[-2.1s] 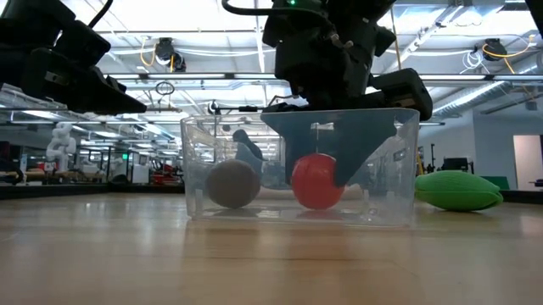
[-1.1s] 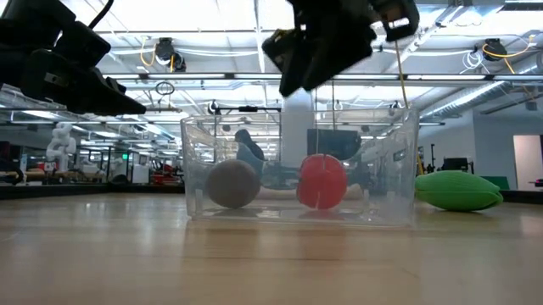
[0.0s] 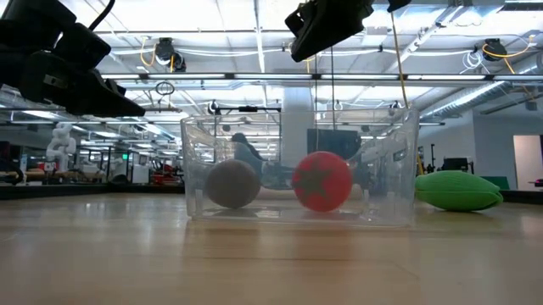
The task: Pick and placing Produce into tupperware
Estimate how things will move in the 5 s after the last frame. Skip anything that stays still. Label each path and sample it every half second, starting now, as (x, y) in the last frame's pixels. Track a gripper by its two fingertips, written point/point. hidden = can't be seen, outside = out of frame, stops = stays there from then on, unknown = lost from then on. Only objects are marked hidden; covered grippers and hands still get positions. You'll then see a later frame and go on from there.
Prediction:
robot's right gripper: (296, 58)/(296, 58) (297, 36)/(297, 36) outside outside outside outside outside (432, 7)/(432, 7) (429, 20)/(429, 20) (431, 31)/(431, 31) (434, 28)/(434, 28)

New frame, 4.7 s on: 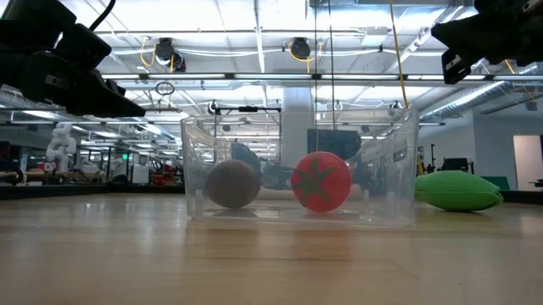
robot's right gripper: (433, 28)/(433, 28) (434, 28)/(434, 28) (434, 30)/(434, 30) (434, 32)/(429, 38) (437, 29)/(426, 41) (427, 33)/(410, 58) (405, 51)/(399, 73) (408, 82)/(412, 100) (411, 98)/(412, 113) (409, 99)/(411, 112) (392, 82)/(392, 96)

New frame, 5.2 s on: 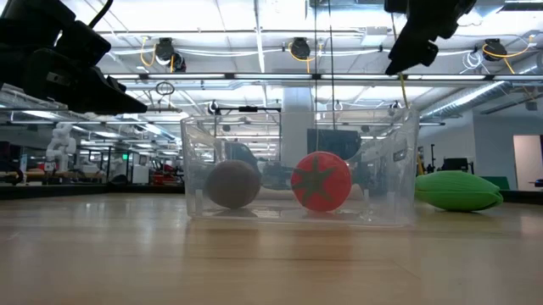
robot's right gripper: (388, 59)/(387, 73) (396, 53)/(396, 54) (402, 65)/(401, 65) (401, 69)/(401, 69) (407, 85)/(406, 89) (425, 112)/(428, 133) (436, 143)/(444, 159) (437, 147)/(447, 165) (438, 160)/(450, 175) (442, 183)/(453, 193) (442, 192)/(451, 200)

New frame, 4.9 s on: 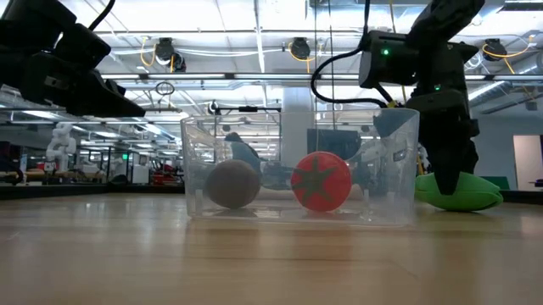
green plush corn: (456, 191) (458, 191) (445, 173) (403, 111) (376, 64) (362, 26) (379, 1) (395, 8) (411, 15) (421, 19) hidden
robot's right gripper: (441, 191)/(451, 200) (448, 203)/(455, 208) (431, 177)/(436, 188) (375, 91)/(375, 113) (366, 56)/(363, 81) (351, 9)/(342, 34) outside outside/(387, 17) outside/(399, 8) (419, 5)/(400, 25) (420, 5)/(400, 26)

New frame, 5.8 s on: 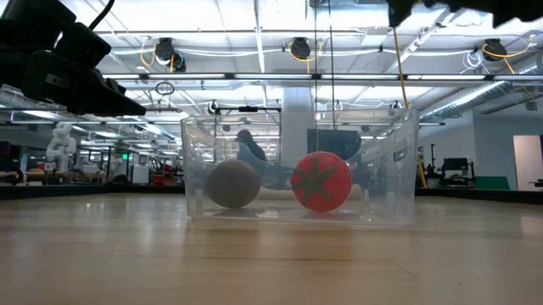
green plush corn: hidden hidden hidden hidden (314, 0) (316, 12) (320, 32) (321, 45) (314, 46) (307, 94) (298, 95)
robot's right gripper: outside outside outside outside outside outside/(287, 6) (304, 7)/(293, 26) (325, 51)/(311, 68) (320, 48)/(301, 66) (317, 101)/(296, 115) (305, 97)/(283, 108)

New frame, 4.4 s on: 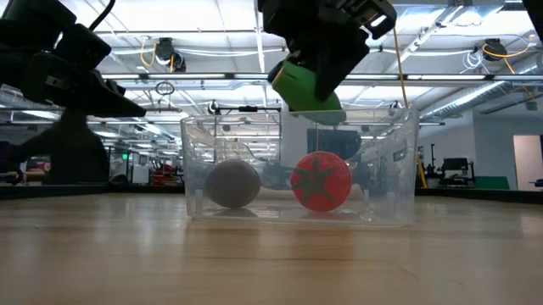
red toy tomato: (321, 181) (321, 181) (321, 181) (321, 181) (327, 181) (347, 181) (365, 181) stops
green plush corn: (309, 93) (300, 95) (294, 104) (294, 120) (290, 139) (295, 162) (307, 176) (311, 182) (309, 182) stops
robot's right gripper: (317, 98)/(296, 112) (307, 98)/(285, 110) (304, 110)/(282, 121) (301, 128)/(278, 138) (298, 143)/(271, 148) (312, 179)/(283, 183) (336, 192)/(301, 197) (335, 202)/(299, 205) (336, 202)/(298, 207) (339, 206)/(297, 209) (338, 210)/(295, 208)

